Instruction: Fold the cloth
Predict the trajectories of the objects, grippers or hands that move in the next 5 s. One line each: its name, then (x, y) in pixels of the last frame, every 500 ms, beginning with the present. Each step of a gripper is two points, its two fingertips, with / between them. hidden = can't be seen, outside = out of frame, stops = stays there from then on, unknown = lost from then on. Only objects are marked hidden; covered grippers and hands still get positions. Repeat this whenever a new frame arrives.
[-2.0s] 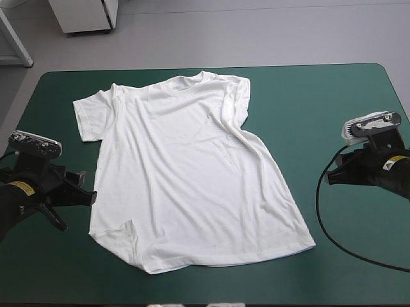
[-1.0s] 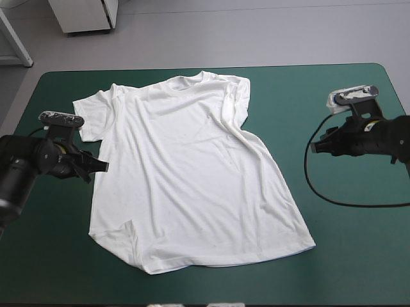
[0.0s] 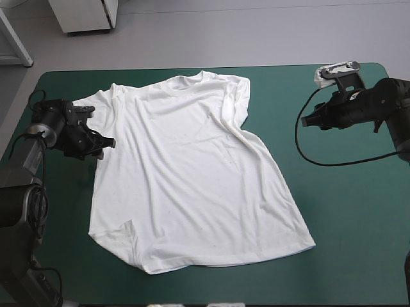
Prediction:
white t-shirt: (191, 176) (191, 176) (191, 176) (191, 176) (192, 176) (193, 177) (198, 178) (205, 172) (206, 152) (205, 145) (208, 78)
left gripper: (115, 144)/(102, 157) (120, 146)/(108, 161) (126, 146)/(108, 160) (127, 146)/(110, 160) (128, 144)/(114, 157) (130, 143)/(117, 155) (124, 137)/(112, 146) (105, 133)/(94, 126) (88, 131)/(86, 104) (93, 104)/(90, 83) (110, 33)/(105, 21)
right gripper: (302, 122)/(319, 123) (298, 129)/(315, 129) (272, 139)/(288, 137) (258, 135)/(274, 134) (252, 140)/(268, 140) (247, 145)/(262, 145) (256, 135)/(270, 133) (280, 115)/(293, 101) (314, 116)/(327, 85) (310, 96)/(330, 69) (303, 32)/(319, 15)

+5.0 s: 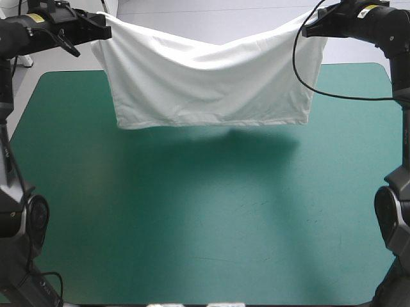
white t-shirt: (208, 77) (218, 77) (220, 99) (221, 122) (219, 156) (222, 164) (222, 168) stops
left gripper: (110, 33)/(105, 20) (134, 53)/(125, 56) (143, 61)/(138, 68) (142, 134)/(132, 145) (136, 184)/(124, 195) (134, 198)/(123, 209) (132, 199)/(122, 210) (122, 207)/(114, 201) (121, 209)/(116, 197) (122, 193)/(114, 181) (122, 183)/(111, 177)
right gripper: (303, 31)/(319, 14) (306, 48)/(317, 47) (299, 90)/(306, 95) (304, 129)/(314, 137) (303, 181)/(316, 194) (306, 193)/(319, 205) (308, 193)/(318, 206) (316, 192)/(331, 195) (314, 182)/(331, 181) (313, 171)/(329, 167) (311, 167)/(327, 164)

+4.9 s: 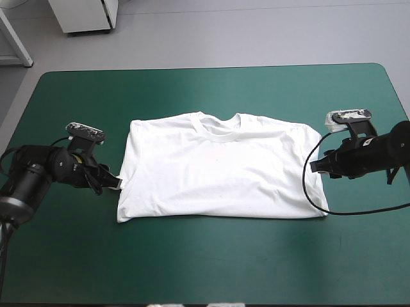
left gripper: (120, 184)/(110, 176) (130, 178)/(115, 185) (136, 178)/(122, 185) (139, 161)/(125, 168) (160, 164)/(149, 171) (166, 171)/(155, 179) (143, 178)/(136, 170) (135, 203)/(129, 192) (142, 210)/(134, 209) (149, 207)/(135, 212) (151, 206)/(133, 210)
right gripper: (311, 167)/(327, 164) (311, 166)/(327, 162) (311, 166)/(327, 163) (311, 168)/(327, 164) (311, 169)/(327, 165) (312, 171)/(327, 167) (312, 183)/(327, 177) (317, 199)/(332, 193) (312, 197)/(328, 198) (304, 193)/(322, 199) (300, 198)/(316, 207)

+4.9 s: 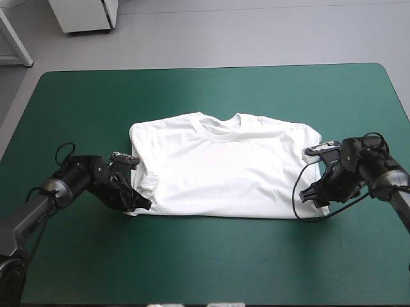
white t-shirt: (224, 168) (224, 168) (224, 167) (221, 158) (218, 149) stops
left gripper: (151, 206)/(133, 210) (151, 206)/(133, 210) (150, 206)/(133, 209) (143, 182)/(129, 180) (137, 157)/(124, 150) (141, 146)/(128, 137) (149, 141)/(136, 133) (165, 139)/(152, 133) (199, 145)/(187, 144) (221, 148)/(209, 151) (221, 148)/(209, 151)
right gripper: (300, 197)/(317, 205) (296, 205)/(312, 215) (293, 202)/(314, 213) (292, 171)/(311, 177) (291, 140)/(307, 141) (297, 121)/(311, 121) (306, 108)/(320, 110) (311, 104)/(324, 108) (309, 120)/(319, 128) (304, 132)/(311, 143) (294, 136)/(298, 149)

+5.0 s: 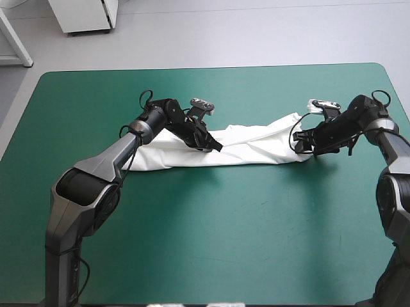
white t-shirt: (217, 146) (215, 143) (214, 140) (213, 137) (213, 136) (209, 136) (196, 140) (183, 144) (174, 146) (174, 146) (178, 145)
left gripper: (221, 148)/(209, 151) (221, 149)/(210, 152) (221, 149)/(210, 152) (222, 149)/(211, 153) (219, 146)/(208, 150) (198, 123)/(184, 125) (164, 111)/(150, 109) (129, 98)/(115, 92) (105, 91)/(91, 81) (102, 95)/(88, 82) (104, 98)/(90, 86)
right gripper: (293, 136)/(298, 149) (289, 124)/(292, 136) (286, 111)/(285, 123) (282, 99)/(279, 111) (282, 96)/(279, 108) (273, 96)/(269, 107) (228, 113)/(231, 119) (183, 129)/(193, 132) (186, 126)/(195, 129) (236, 109)/(236, 119) (223, 123)/(223, 134)

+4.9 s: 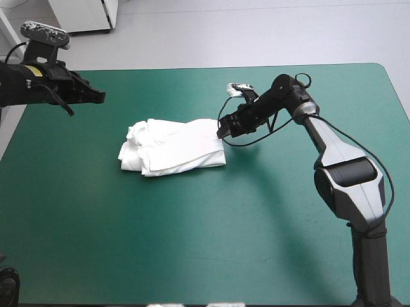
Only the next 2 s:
white t-shirt: (174, 146) (195, 141) (215, 136) (239, 130) (308, 127)
right gripper: (220, 123)/(219, 134) (235, 121)/(237, 131) (250, 118)/(255, 129) (268, 115)/(275, 126) (340, 114)/(348, 130)

